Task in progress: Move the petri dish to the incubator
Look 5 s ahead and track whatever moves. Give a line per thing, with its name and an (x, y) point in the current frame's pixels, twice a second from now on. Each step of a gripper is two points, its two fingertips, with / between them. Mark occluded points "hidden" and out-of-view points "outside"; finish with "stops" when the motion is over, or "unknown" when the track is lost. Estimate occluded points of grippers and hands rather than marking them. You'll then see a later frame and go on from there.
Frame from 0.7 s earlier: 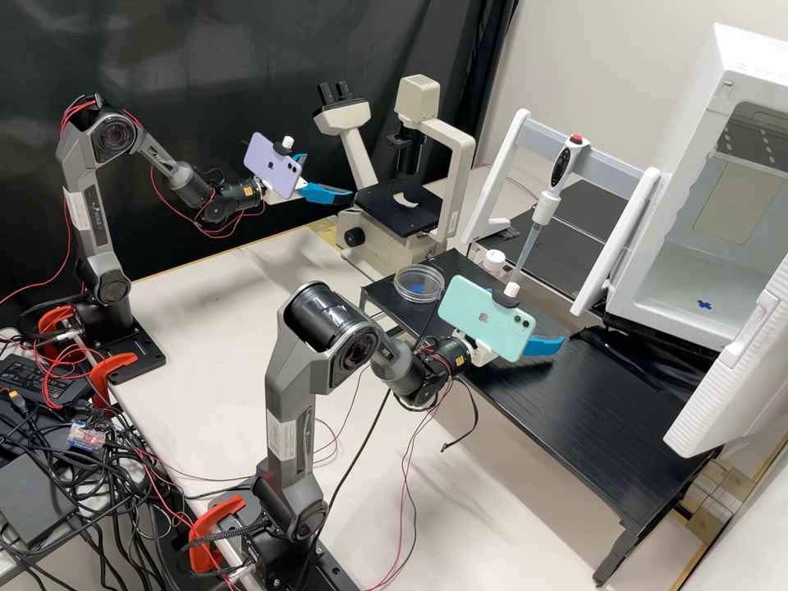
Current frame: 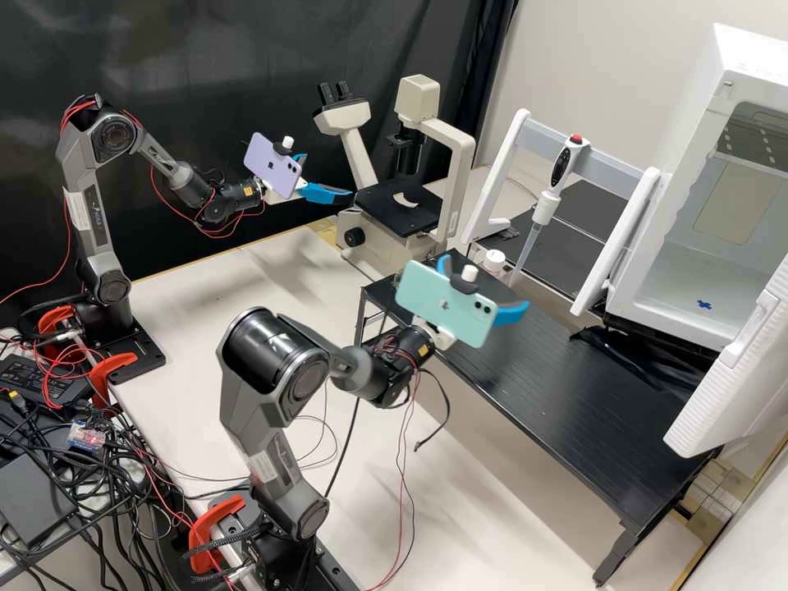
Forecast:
clear petri dish: (419, 284) (419, 284) (419, 284) (419, 284) (419, 283) (419, 282) (452, 291) (535, 312) (618, 334) (682, 323) (707, 309)
robot's right gripper: (526, 312)/(458, 269) (445, 285)/(373, 263) (452, 301)/(383, 279) (445, 297)/(397, 280) (442, 296)/(394, 280) (442, 294)/(395, 278) (452, 302)/(404, 283) (538, 362)/(491, 328) (638, 355)/(589, 314) (712, 341)/(666, 297) (736, 330)/(690, 291)

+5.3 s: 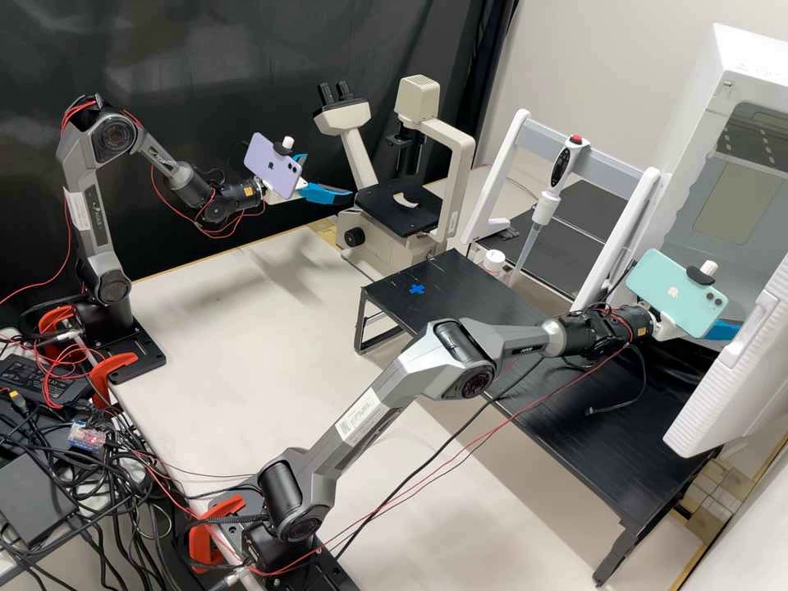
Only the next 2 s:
robot's right gripper: (743, 328)/(697, 290) (749, 341)/(684, 288) (733, 352)/(669, 296) (716, 374)/(648, 311) (612, 340)/(540, 280)

